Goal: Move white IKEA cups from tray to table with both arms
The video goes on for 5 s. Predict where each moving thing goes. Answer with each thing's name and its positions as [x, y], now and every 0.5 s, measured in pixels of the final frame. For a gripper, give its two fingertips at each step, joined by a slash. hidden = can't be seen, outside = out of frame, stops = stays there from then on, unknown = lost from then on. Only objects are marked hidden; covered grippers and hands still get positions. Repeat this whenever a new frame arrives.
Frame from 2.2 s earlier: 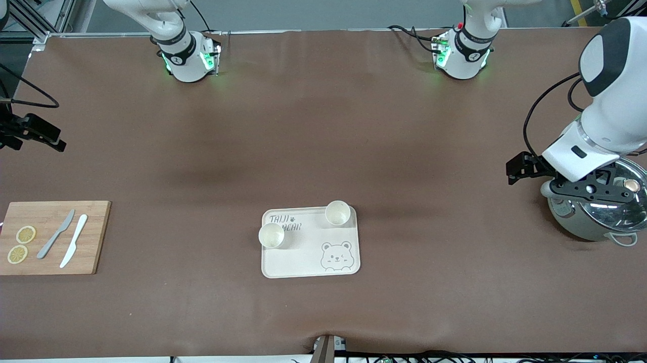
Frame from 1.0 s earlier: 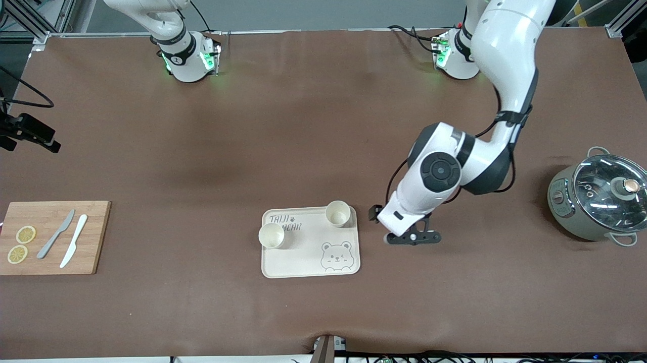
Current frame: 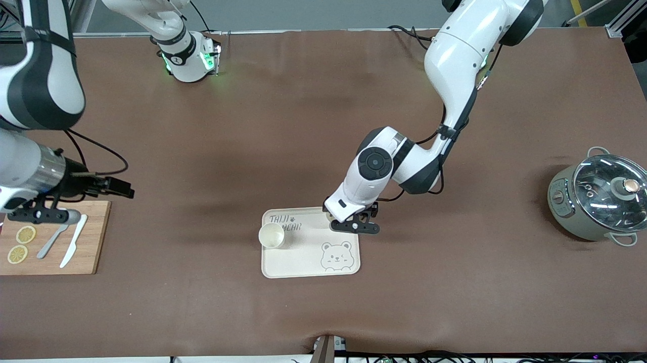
white cup: [271, 236] [271, 236] [271, 236] [271, 236] [271, 236] [268, 238] [256, 244] [244, 250] [214, 258] [168, 265] [142, 265]
white cup: hidden hidden hidden [340, 213] [358, 210] [400, 198] [435, 201] [471, 205] [489, 209] stops
robot's left gripper: [331, 214]/[359, 217] [332, 216]/[360, 220] [332, 219]/[356, 222] [344, 223]/[348, 224] [369, 216]/[370, 216] [422, 203]/[423, 203] [471, 205]/[472, 205] [491, 209]/[492, 210] [497, 217]/[498, 217] stops
robot's right gripper: [100, 194]/[133, 195] [151, 220]/[180, 227] [207, 236]/[234, 245] [232, 236]/[259, 244] [245, 232]/[271, 238] [254, 234]/[269, 237] [263, 236]/[264, 236] [248, 242]/[249, 242] [204, 258]/[205, 258] [152, 266]/[153, 266] [129, 267]/[129, 267]

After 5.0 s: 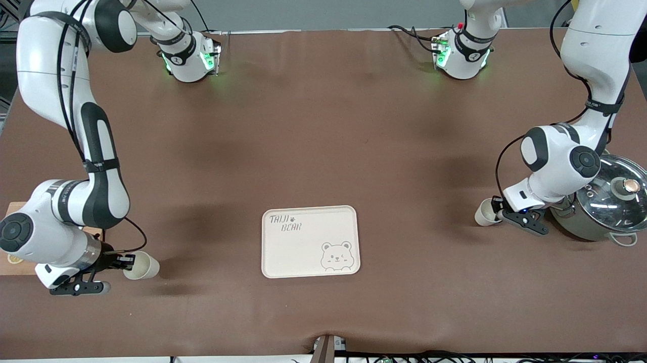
robot's left gripper: [496, 220]/[498, 220] [505, 219]/[528, 230] [512, 233]/[545, 242] [504, 240]/[537, 244] [489, 220]/[524, 224] [493, 153]/[535, 158] [522, 152]/[564, 158] [496, 148]/[537, 153] [498, 150]/[539, 155] [536, 164]/[580, 170] [535, 164]/[578, 170]
robot's right gripper: [129, 267]/[129, 267] [134, 263]/[134, 263] [128, 261]/[142, 261] [109, 267]/[139, 265] [71, 259]/[107, 256] [38, 229]/[78, 225] [8, 185]/[52, 184] outside/[44, 150] [16, 140]/[57, 141] stops

